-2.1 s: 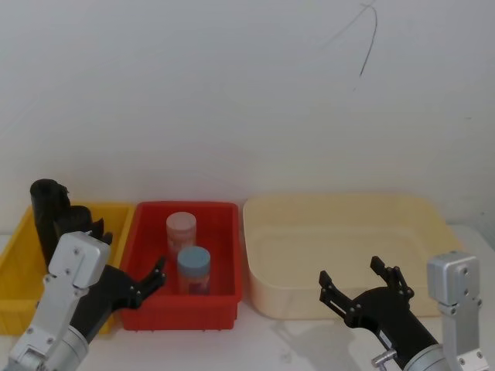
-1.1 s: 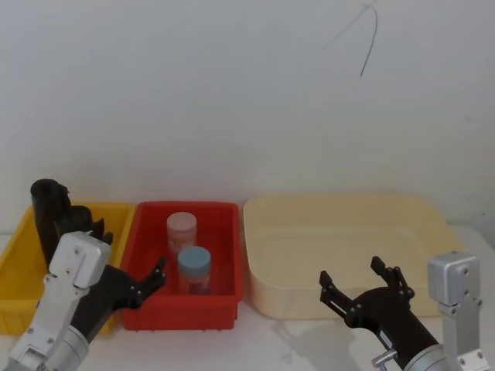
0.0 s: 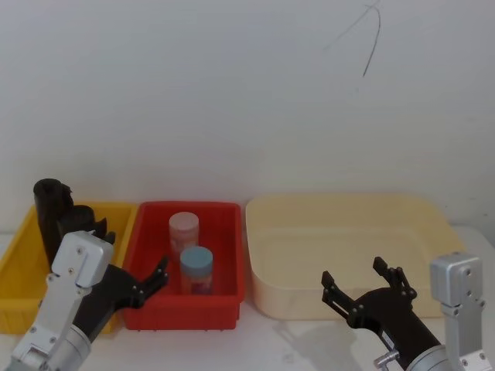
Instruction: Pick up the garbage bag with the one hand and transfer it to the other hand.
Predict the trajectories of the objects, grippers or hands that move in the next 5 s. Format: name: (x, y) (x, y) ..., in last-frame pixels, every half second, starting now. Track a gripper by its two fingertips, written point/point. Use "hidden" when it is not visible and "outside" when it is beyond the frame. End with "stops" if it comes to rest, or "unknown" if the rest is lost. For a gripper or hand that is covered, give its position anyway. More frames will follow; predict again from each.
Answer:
robot's left gripper: (118, 233)/(168, 258) (118, 233)/(168, 258) (118, 233)/(168, 258) (103, 247)/(154, 269) (68, 260)/(122, 275) (43, 241)/(98, 252) (39, 231)/(92, 239) (50, 227)/(101, 237) (64, 224)/(112, 236) (72, 223)/(113, 234) (81, 224)/(106, 231)

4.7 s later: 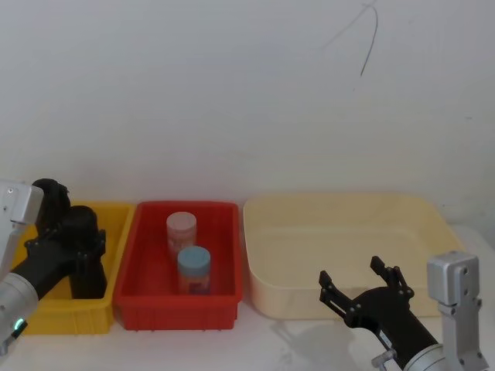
black garbage bag roll: (84, 253) (87, 249) (91, 231) (110, 199) (140, 182) (174, 188) (195, 197) (204, 205) (212, 210) (219, 215) (225, 222)
robot's left gripper: (77, 223)/(109, 232) (83, 224)/(106, 231) (90, 198)/(112, 206) (106, 159)/(128, 168) (140, 144)/(161, 153) (177, 151)/(197, 161) (196, 160)/(215, 169) (205, 170)/(223, 180) (212, 172)/(230, 181) (218, 173)/(235, 181) (231, 184)/(246, 191)
robot's right gripper: (325, 273)/(374, 258) (323, 267)/(372, 252) (304, 228)/(351, 212) (282, 208)/(326, 187) (259, 222)/(299, 192) (235, 230)/(273, 197) (220, 237)/(257, 204) (219, 239)/(255, 207) (214, 249)/(248, 217) (205, 259)/(237, 225) (199, 262)/(231, 228)

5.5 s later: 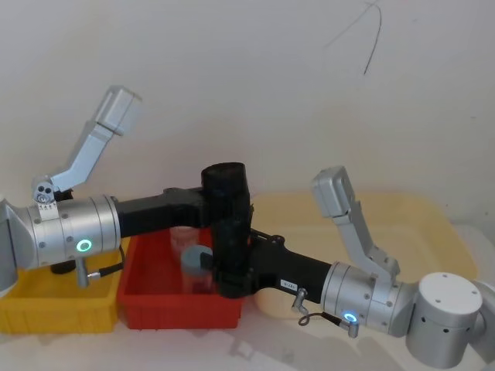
black garbage bag roll: (230, 230) (233, 225) (249, 208) (273, 183) (293, 175) (280, 220) (316, 250) (365, 250) (373, 250) stops
robot's left gripper: (235, 191)/(250, 198) (236, 193)/(255, 202) (225, 189)/(256, 204) (200, 175)/(235, 183) (170, 171)/(207, 174) (146, 173)/(187, 176) (137, 174)/(179, 177) (135, 174)/(176, 177) stops
robot's right gripper: (201, 255)/(225, 231) (205, 250)/(221, 234) (216, 223)/(232, 211) (242, 190)/(259, 183) (263, 190)/(280, 185) (276, 181)/(302, 179) (285, 168)/(322, 170) (276, 158)/(315, 156) (233, 184)/(271, 171) (183, 220)/(221, 198) (160, 245)/(198, 221)

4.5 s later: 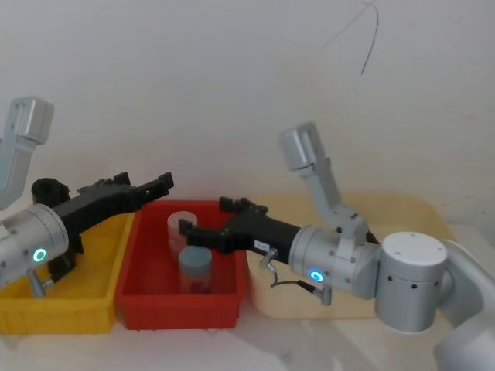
small jar with blue lid: (196, 273) (196, 273) (196, 273) (196, 273) (196, 273) (196, 273) (196, 273) (196, 273) (192, 274) (190, 273) (193, 255)
robot's right gripper: (183, 220)/(221, 198) (160, 245)/(198, 221) (141, 253)/(179, 228) (133, 256)/(171, 231) (145, 258)/(181, 230) (156, 257)/(191, 227) (167, 262)/(200, 233) (169, 266)/(201, 236) (169, 272)/(198, 242) (169, 266)/(189, 244) (174, 247)/(195, 226)

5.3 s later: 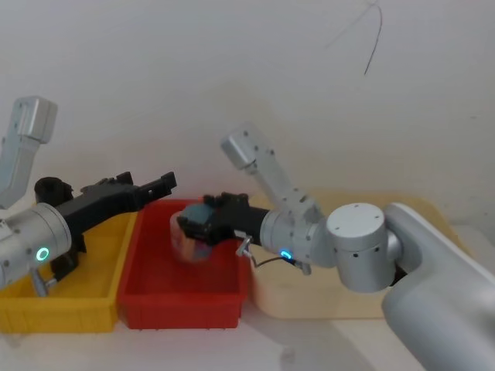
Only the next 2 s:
small jar with blue lid: (197, 233) (236, 221) (274, 210) (280, 224) (265, 254)
robot's right gripper: (180, 216)/(203, 196) (213, 171)/(239, 157) (272, 168)/(298, 159) (276, 186)/(314, 171) (256, 197)/(296, 175)

